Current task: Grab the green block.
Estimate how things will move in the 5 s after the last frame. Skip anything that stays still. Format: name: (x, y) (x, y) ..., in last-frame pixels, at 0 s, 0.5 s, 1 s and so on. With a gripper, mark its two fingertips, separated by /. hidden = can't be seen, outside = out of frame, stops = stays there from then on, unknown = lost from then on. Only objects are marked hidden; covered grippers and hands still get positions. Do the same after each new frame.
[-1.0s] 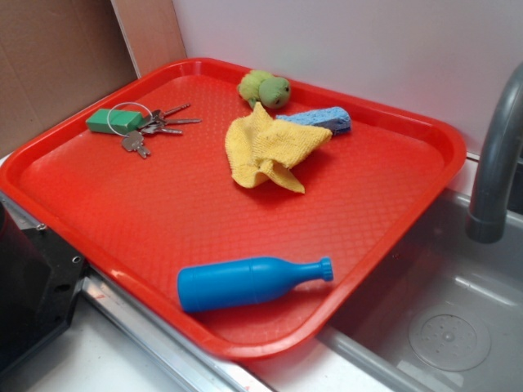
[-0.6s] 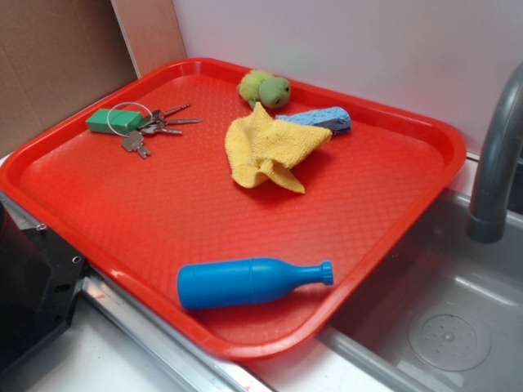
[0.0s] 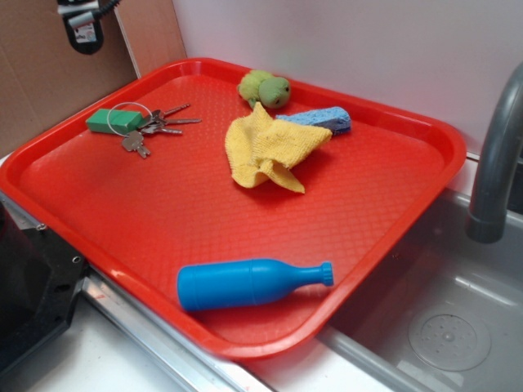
green block: (115, 122) (115, 122) (115, 122) (115, 122) (115, 122) (115, 122) (116, 122) (117, 122) (118, 122) (109, 95) (96, 70)
bunch of keys on a ring: (150, 126) (150, 126) (150, 126) (150, 126) (150, 126) (150, 126) (150, 126) (150, 126) (150, 126) (134, 118) (135, 112)
robot's right gripper: (96, 33)/(100, 55) (113, 68)/(91, 100) (93, 77)/(75, 113) (92, 77)/(74, 113) (120, 93)/(98, 128) (130, 99)/(105, 134) (101, 103)/(75, 136) (114, 105)/(87, 138) (132, 114)/(106, 142) (130, 115)/(108, 135) (70, 30)/(53, 47)

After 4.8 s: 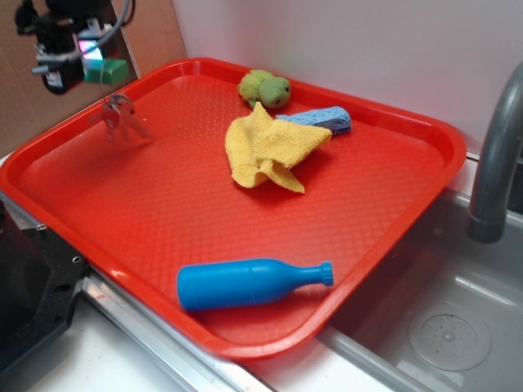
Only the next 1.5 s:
bunch of keys on a ring: (118, 110) (157, 122) (181, 166) (181, 166)
robot's right gripper: (100, 65)/(79, 85) outside outside outside

